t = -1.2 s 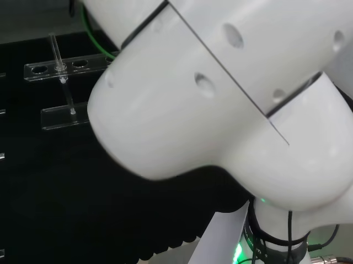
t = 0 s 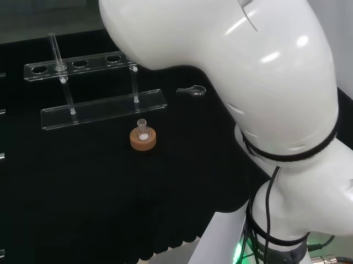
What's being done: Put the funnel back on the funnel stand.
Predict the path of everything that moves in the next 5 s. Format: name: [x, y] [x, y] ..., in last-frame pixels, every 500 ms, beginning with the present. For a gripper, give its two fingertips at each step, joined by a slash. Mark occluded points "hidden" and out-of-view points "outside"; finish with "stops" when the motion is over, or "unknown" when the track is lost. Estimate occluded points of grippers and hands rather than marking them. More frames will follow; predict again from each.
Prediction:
clear glass funnel: hidden hidden hidden hidden hidden [152, 47] [151, 54] hidden hidden hidden hidden
robot gripper: [171, 38]/[183, 36] [158, 24]/[170, 22] [151, 20]/[163, 18] [150, 24]/[162, 22] [148, 30]/[161, 28] [147, 41]/[159, 39] [145, 50]/[160, 47] [142, 55]/[166, 50] [151, 62]/[179, 56] [169, 70]/[196, 64] [179, 74]/[207, 69]

